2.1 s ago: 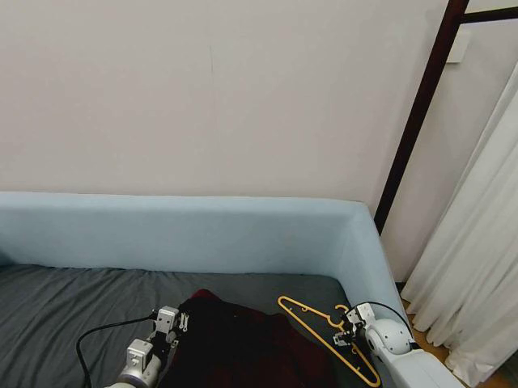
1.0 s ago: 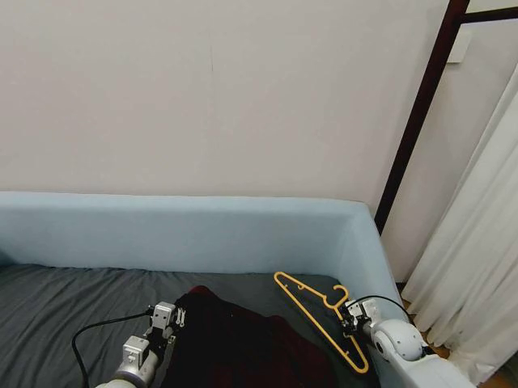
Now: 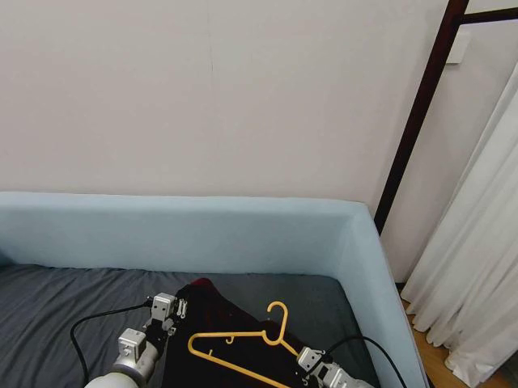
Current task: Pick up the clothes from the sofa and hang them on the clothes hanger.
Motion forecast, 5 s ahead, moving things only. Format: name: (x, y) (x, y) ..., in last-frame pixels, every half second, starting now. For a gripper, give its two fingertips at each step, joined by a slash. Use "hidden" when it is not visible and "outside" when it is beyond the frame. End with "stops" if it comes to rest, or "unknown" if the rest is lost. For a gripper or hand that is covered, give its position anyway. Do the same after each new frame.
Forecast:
yellow plastic hanger: (264, 353) (265, 341) (266, 328) (268, 317) (270, 306) (270, 296) (261, 292) (255, 287) (254, 276) (253, 266) (246, 268)
dark red shirt: (242, 349) (243, 351) (244, 352) (247, 351) (250, 350) (251, 350) (244, 348) (237, 346) (235, 341) (232, 336) (226, 338)
robot's left gripper: (188, 287)/(188, 287) (193, 286)/(193, 286) (203, 293)/(204, 293) (225, 318)/(225, 318) (231, 325)/(231, 325) (226, 299)/(226, 299) (226, 300)/(226, 300) (234, 312)/(234, 312) (224, 304)/(233, 309) (197, 290)/(226, 313) (186, 258)/(206, 287)
robot's right gripper: (295, 352)/(294, 354) (308, 344)/(307, 345) (298, 333)/(297, 334) (304, 318)/(303, 319) (299, 286)/(298, 288) (296, 293)/(295, 295) (286, 292)/(286, 293) (278, 276)/(277, 278) (276, 262)/(275, 263) (284, 257)/(283, 258) (278, 258)/(277, 259)

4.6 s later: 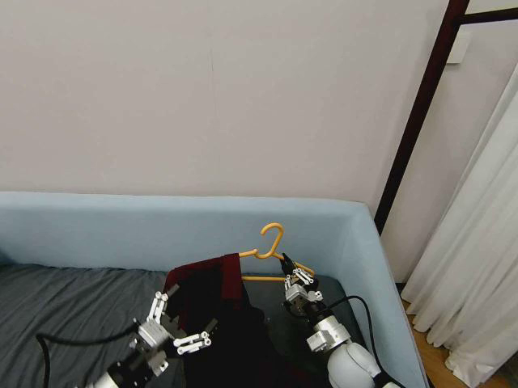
yellow plastic hanger: (253, 264) (244, 270) (236, 274) (229, 276) (226, 278) (226, 278) (222, 279) (215, 282) (211, 285) stops
dark red shirt: (231, 335) (224, 339) (217, 341) (210, 343) (208, 346) (208, 347) (207, 349) (204, 352) (202, 354) stops
robot's left gripper: (192, 281)/(223, 307) (186, 259)/(205, 288) (175, 268)/(187, 295) (192, 269)/(205, 293) (200, 280)/(208, 295) (204, 287)/(206, 290) (202, 286)/(203, 288) (196, 289)/(196, 289) (190, 303)/(190, 303) stops
robot's right gripper: (284, 257)/(283, 258) (277, 259)/(276, 260) (266, 264)/(265, 265) (257, 263)/(256, 265) (256, 262)/(255, 263) (254, 262)/(253, 263) (254, 264)/(249, 269) (267, 294)/(249, 311) (293, 350)/(271, 365) (297, 366)/(277, 385) (292, 374)/(281, 386)

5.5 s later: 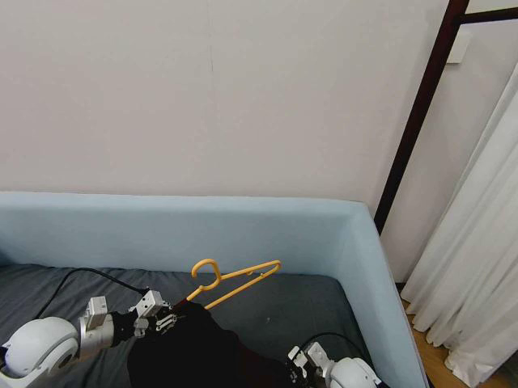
yellow plastic hanger: (210, 291) (207, 297) (206, 283) (208, 289) (206, 272) (207, 258) (217, 254) (221, 257) (222, 264) stops
dark red shirt: (203, 356) (217, 356) (226, 344) (231, 325) (228, 320) (226, 315) (232, 313) (233, 316) (231, 321) stops
robot's left gripper: (192, 308)/(193, 308) (189, 314)/(189, 315) (191, 298)/(191, 299) (187, 303)/(187, 304) (185, 288)/(185, 289) (183, 269)/(184, 269) (202, 263)/(202, 264) (200, 275)/(200, 275) (200, 282)/(201, 283) stops
robot's right gripper: (287, 373)/(287, 373) (289, 321)/(289, 321) (305, 276)/(305, 276) (315, 218)/(315, 218) (306, 204)/(306, 204) (284, 227)/(284, 227) (265, 291)/(262, 295) (271, 313)/(270, 348) (296, 244)/(278, 268) (296, 256)/(272, 267) (272, 260)/(261, 265)

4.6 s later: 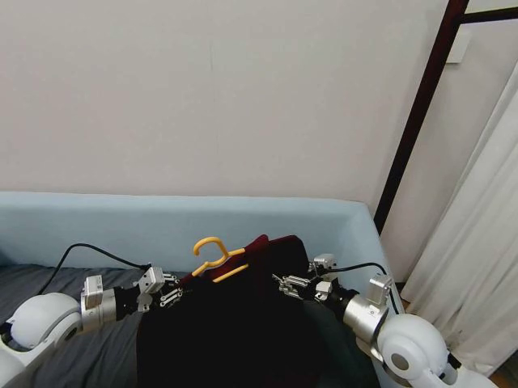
yellow plastic hanger: (221, 264) (220, 263) (222, 264) (221, 266) (221, 267) (222, 265) (221, 268) (214, 272) (206, 272) (210, 272) (210, 274)
dark red shirt: (229, 321) (229, 320) (230, 321) (229, 322) (229, 321) (230, 321) (230, 322) (224, 325) (217, 327) stops
robot's left gripper: (200, 281)/(200, 282) (200, 280)/(200, 280) (201, 281)/(201, 282) (200, 282)/(201, 283) (200, 283)/(201, 283) (203, 282)/(203, 283) (202, 283)/(202, 284) (194, 288)/(194, 289) (186, 286)/(186, 287) (190, 286)/(190, 287) (190, 288)/(190, 288)
robot's right gripper: (291, 258)/(269, 267) (272, 259)/(260, 265) (266, 257)/(260, 260) (259, 252)/(259, 252) (258, 240)/(258, 240) (235, 272)/(235, 272) (239, 280)/(231, 286) (272, 232)/(258, 247) (278, 244)/(256, 259) (266, 269)/(245, 278) (255, 267)/(247, 271)

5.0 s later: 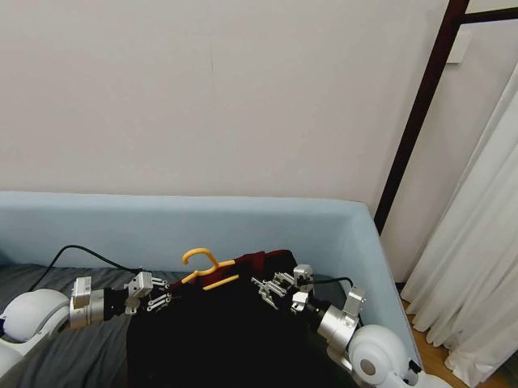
yellow plastic hanger: (210, 274) (215, 274) (219, 273) (216, 273) (204, 275) (193, 278) (171, 295) (181, 303) (187, 307) (190, 311) (193, 315)
dark red shirt: (220, 328) (224, 327) (228, 325) (227, 324) (218, 327) (208, 329) (185, 341) (190, 347) (195, 350) (199, 353) (202, 356)
robot's left gripper: (190, 288)/(190, 288) (194, 290)/(194, 291) (202, 285)/(202, 286) (204, 286)/(204, 287) (203, 291)/(203, 292) (177, 289)/(177, 289) (144, 305)/(144, 306) (155, 308)/(154, 309) (166, 313)/(166, 314) (168, 313)/(167, 314) (167, 319)/(167, 320)
robot's right gripper: (255, 267)/(247, 271) (253, 251)/(253, 251) (235, 284)/(235, 285) (232, 305)/(232, 305) (238, 301)/(229, 311) (248, 287)/(233, 319) (279, 257)/(255, 278) (262, 286)/(246, 316) (261, 290)/(246, 324) (257, 310)/(251, 329) (256, 323)/(255, 329)

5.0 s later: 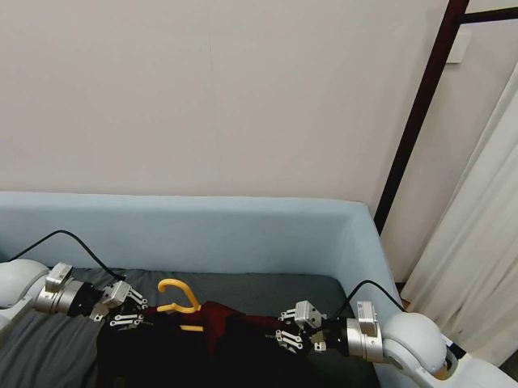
yellow plastic hanger: (193, 315) (200, 319) (206, 325) (209, 327) (213, 314) (223, 281) (237, 249) (250, 217) (250, 208) stops
dark red shirt: (202, 356) (206, 358) (210, 361) (212, 362) (213, 353) (227, 331) (242, 315) (257, 298) (258, 292) stops
robot's left gripper: (167, 319)/(167, 320) (171, 322)/(171, 323) (178, 327)/(178, 327) (182, 324)/(181, 325) (179, 304)/(176, 318) (174, 234)/(180, 263) (164, 209)/(188, 230) (168, 229)/(201, 241) (170, 231)/(205, 238) (192, 228)/(209, 231) (197, 229)/(197, 229)
robot's right gripper: (256, 323)/(255, 329) (258, 322)/(253, 351) (255, 326)/(252, 347) (256, 341)/(256, 344) (260, 337)/(260, 339) (269, 311)/(268, 312) (290, 271)/(290, 272) (300, 242)/(300, 243) (298, 241)/(297, 242) stops

